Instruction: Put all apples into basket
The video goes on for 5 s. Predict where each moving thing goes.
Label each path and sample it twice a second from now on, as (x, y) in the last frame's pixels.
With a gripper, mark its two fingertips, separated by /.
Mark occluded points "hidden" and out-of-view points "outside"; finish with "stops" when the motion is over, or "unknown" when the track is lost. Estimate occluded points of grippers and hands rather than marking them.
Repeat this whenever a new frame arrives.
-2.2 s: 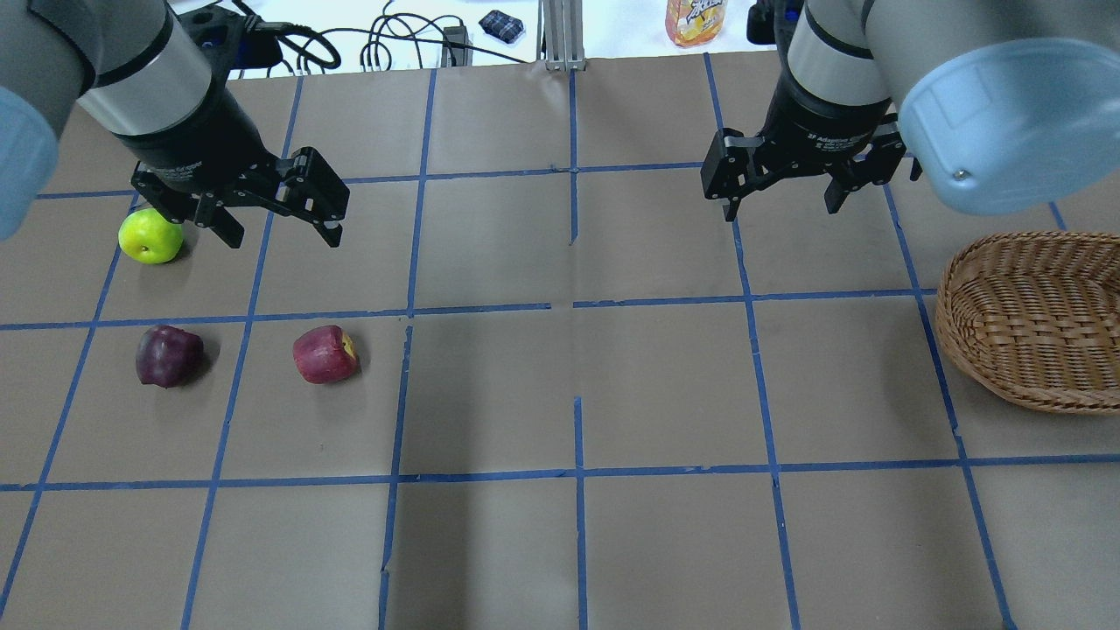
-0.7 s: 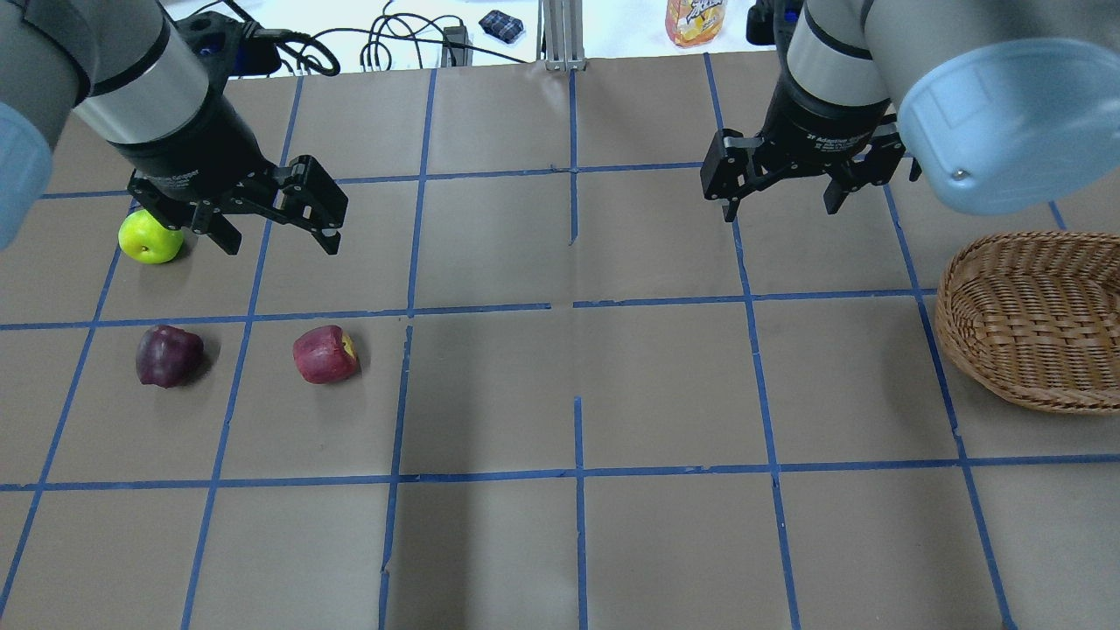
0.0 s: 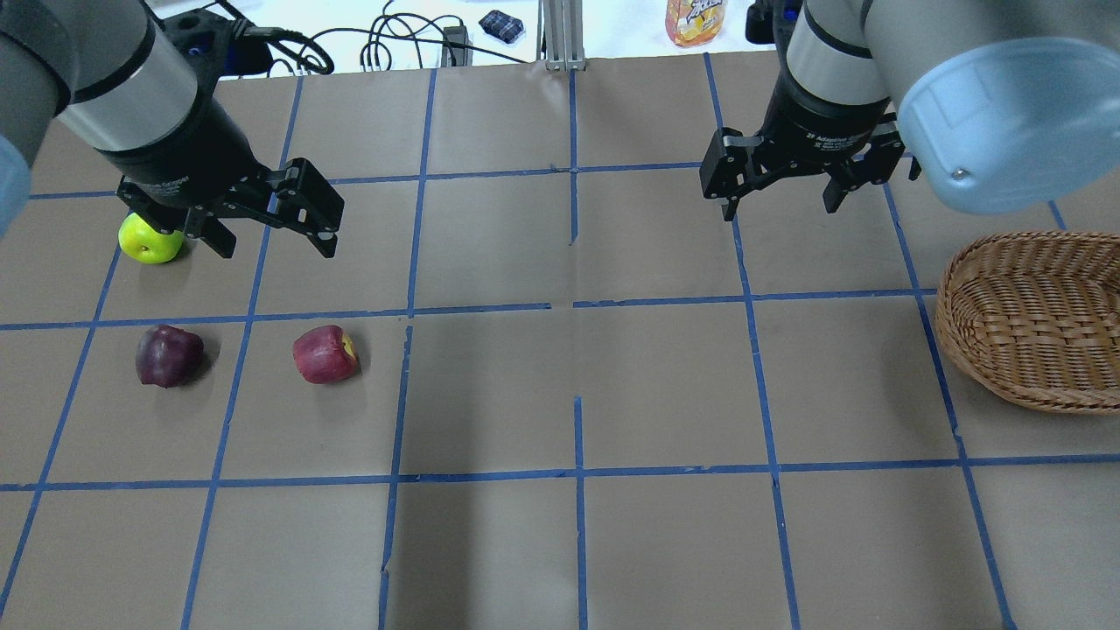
red apple: (325, 353) (325, 353) (325, 353) (325, 353) (325, 353) (325, 353) (325, 353) (325, 353) (324, 357) (416, 322) (505, 299)
robot's left gripper: (238, 249)/(330, 248) (243, 227)/(330, 226) (263, 247)/(340, 244) (243, 257)/(319, 253) (219, 292)/(289, 283) (220, 319)/(288, 298) (272, 326)/(334, 302) (288, 350)/(349, 333) (295, 372)/(352, 355) (344, 319)/(387, 304) (499, 312)/(542, 296)

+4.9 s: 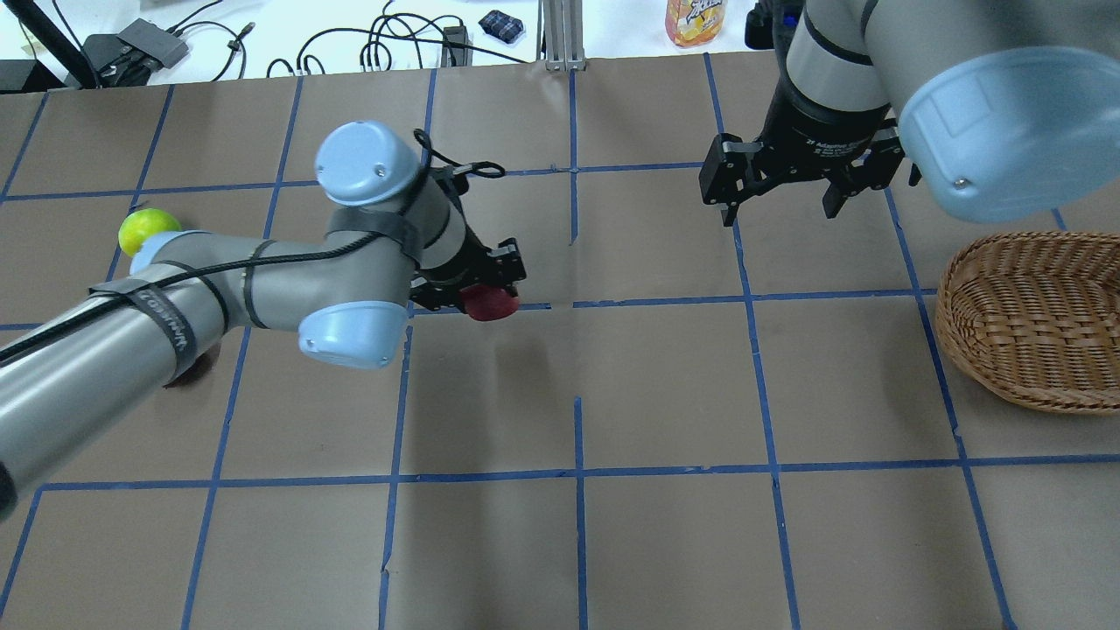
red apple: (488, 294) (558, 314) (577, 306) stops
dark purple apple: (170, 355) hidden hidden hidden (170, 355) (170, 355) (170, 355) (168, 354) (163, 351) (158, 348) (201, 341)
robot's left gripper: (467, 308)/(511, 292) (543, 327)/(587, 309) (531, 288)/(591, 268) (372, 251)/(435, 242) (171, 291)/(231, 293) (101, 358)/(150, 370) (116, 362)/(162, 372) (143, 358)/(188, 362) (151, 339)/(194, 341) (135, 324)/(175, 329) (183, 321)/(223, 319)
robot's right gripper: (729, 217)/(822, 211) (729, 218)/(822, 211) (729, 217)/(822, 211) (729, 217)/(822, 211) (729, 217)/(823, 211) (688, 210)/(777, 205) (577, 231)/(650, 223) (557, 279)/(621, 269) (557, 304)/(616, 294) (552, 313)/(611, 302) (535, 318)/(594, 308)

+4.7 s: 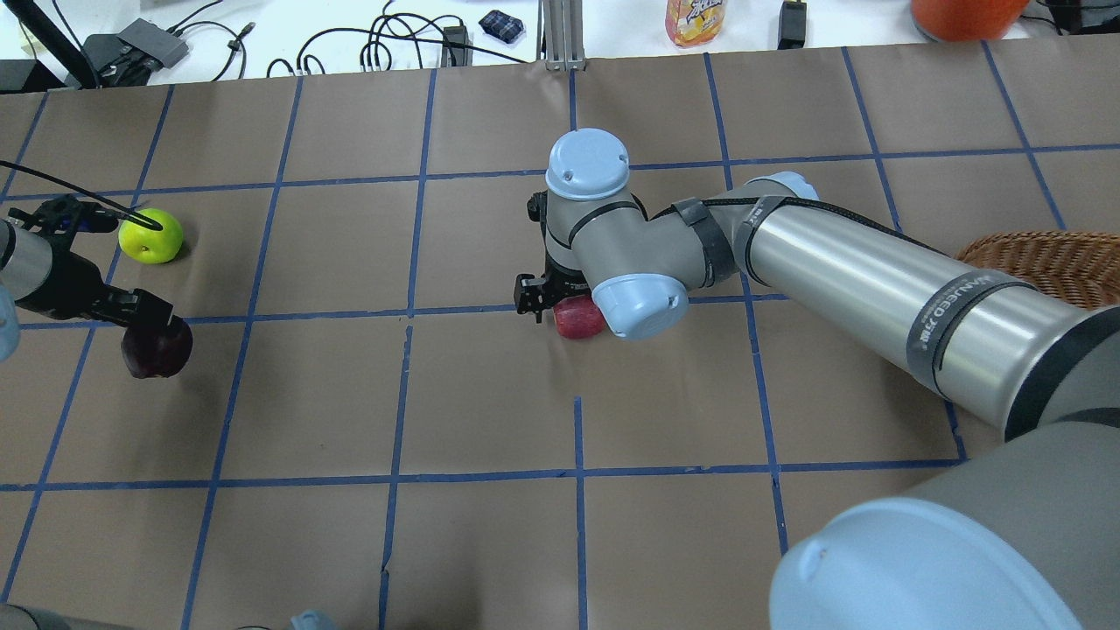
red apple: (579, 311) (572, 313) (614, 279) (825, 278) (1039, 277) (1113, 300) (1117, 337) (1117, 350) (1117, 350) (1117, 350) hidden
dark purple apple: (156, 347) (243, 336) (285, 331) (395, 328) (505, 325) (545, 321) stops
robot's left gripper: (140, 323)/(180, 326) (226, 317)/(266, 311) (264, 315)/(305, 306) (377, 301)/(417, 282) (493, 317)/(534, 297) (523, 301)/(567, 274) (454, 229)/(511, 200) (203, 221)/(262, 216) (62, 233)/(117, 241) (83, 229)/(135, 231) (122, 215)/(172, 217)
robot's right gripper: (541, 316)/(600, 306) (536, 318)/(594, 308) (584, 281)/(629, 276) (780, 216)/(831, 215) (1032, 252)/(1087, 247) outside outside (1071, 272)/outside (847, 242)/(912, 229) (621, 267)/(690, 267) (534, 306)/(599, 312)

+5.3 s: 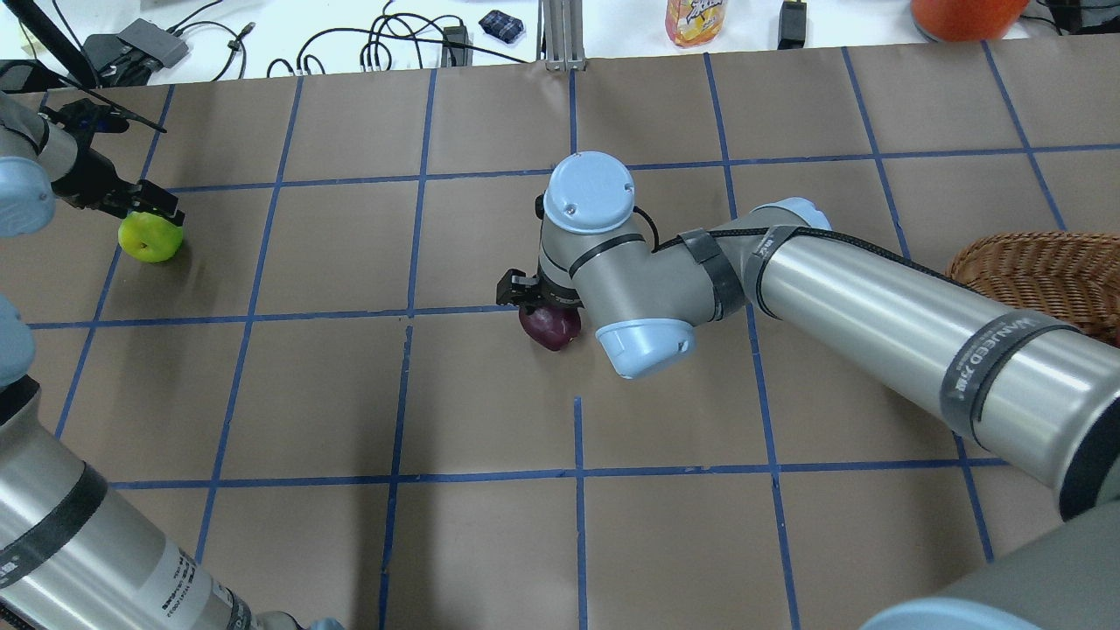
dark purple apple: (549, 319) (540, 322) (530, 325) (521, 327) (515, 327) (509, 326) (536, 308) (586, 279) (636, 251) (797, 241) (1012, 240)
green apple: (151, 234) (143, 236) (136, 238) (127, 239) (128, 232) (154, 220) (191, 211) (228, 207) (265, 203) (380, 221) (533, 251)
robot's left gripper: (130, 217)/(179, 220) (123, 219)/(173, 223) (106, 231)/(157, 233) (107, 237)/(152, 237) (95, 235)/(141, 231) (141, 220)/(192, 210) (155, 218)/(207, 203) (158, 221)/(209, 205) (206, 215)/(256, 195) (368, 206)/(420, 181) (512, 256)/(561, 230)
robot's right gripper: (528, 310)/(590, 315) (521, 313)/(581, 317) (504, 317)/(564, 321) (486, 322)/(547, 325) (479, 324)/(540, 327) (474, 324)/(532, 324) (478, 319)/(535, 319) (501, 293)/(556, 296) (555, 259)/(610, 263) (784, 215)/(843, 213) (983, 234)/(1049, 226)

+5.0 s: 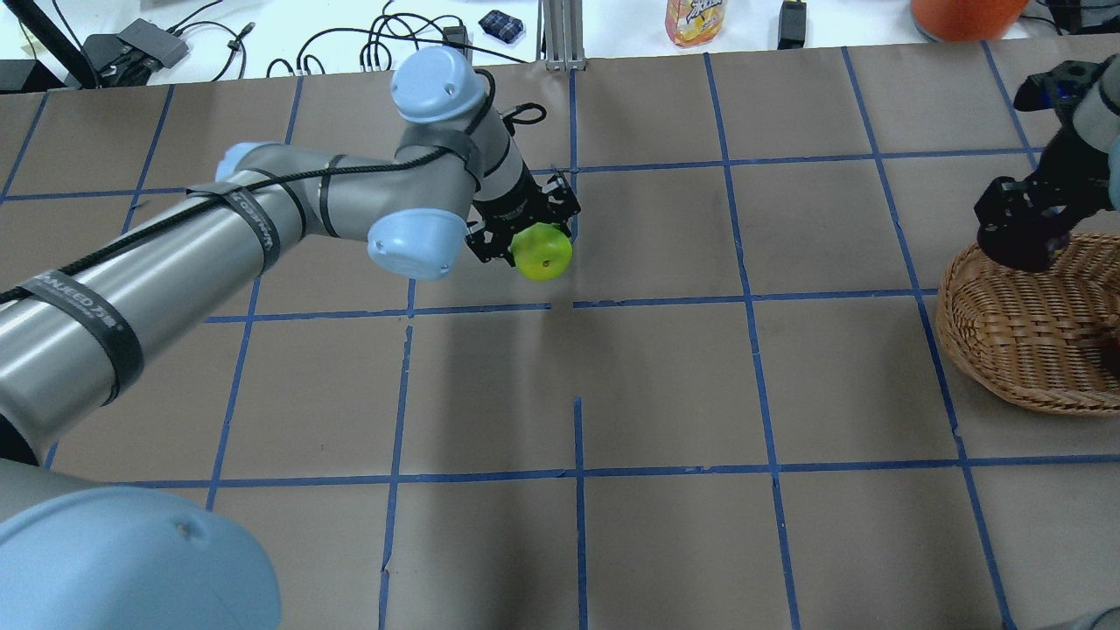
dark purple apple: (1022, 240) (1078, 284) (1091, 323) (1083, 359) (1083, 359) (1083, 359) hidden hidden hidden hidden hidden
green apple: (541, 252) (550, 277) (538, 271) (517, 270) (538, 260) (543, 255) (538, 259) (539, 259) (541, 259) (547, 251) (553, 242)
robot's left gripper: (514, 259)/(563, 233) (529, 292)/(576, 267) (503, 266)/(553, 242) (471, 259)/(527, 231) (366, 190)/(434, 163) (166, 135)/(254, 127) (175, 113)/(267, 110) (223, 133)/(312, 133) (226, 138)/(316, 140) (230, 150)/(319, 152) (237, 185)/(325, 188)
robot's right gripper: (988, 236)/(1055, 228) (1064, 283)/outside (1075, 308)/outside (1065, 302)/outside (877, 272)/(952, 268) (681, 241)/(753, 247) (530, 241)/(596, 245) (505, 254)/(567, 252) (511, 260)/(571, 254) (511, 276)/(565, 264) (523, 260)/(576, 248)

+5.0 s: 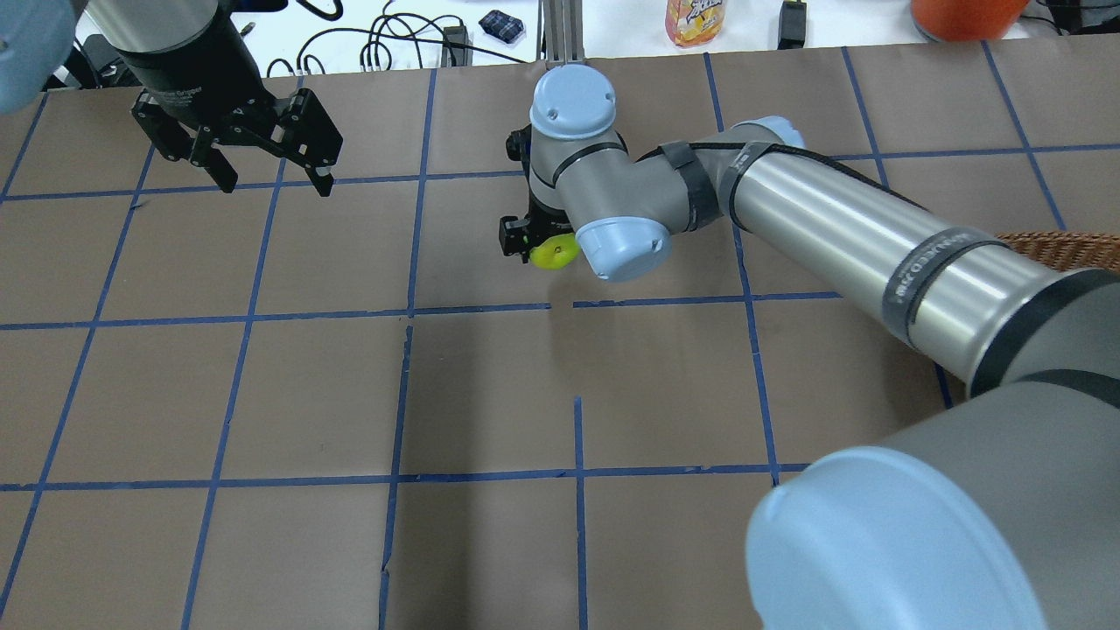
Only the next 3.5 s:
green apple: (553, 241) (739, 244) (913, 253) (1037, 289) (1032, 353) stops
robot's right gripper: (526, 258)/(579, 245) (671, 227)/(733, 220) (887, 272)/(952, 259) (1001, 297)/(1074, 286) (1034, 291)/(1115, 282) outside (1033, 216)/outside (830, 205)/(933, 211)

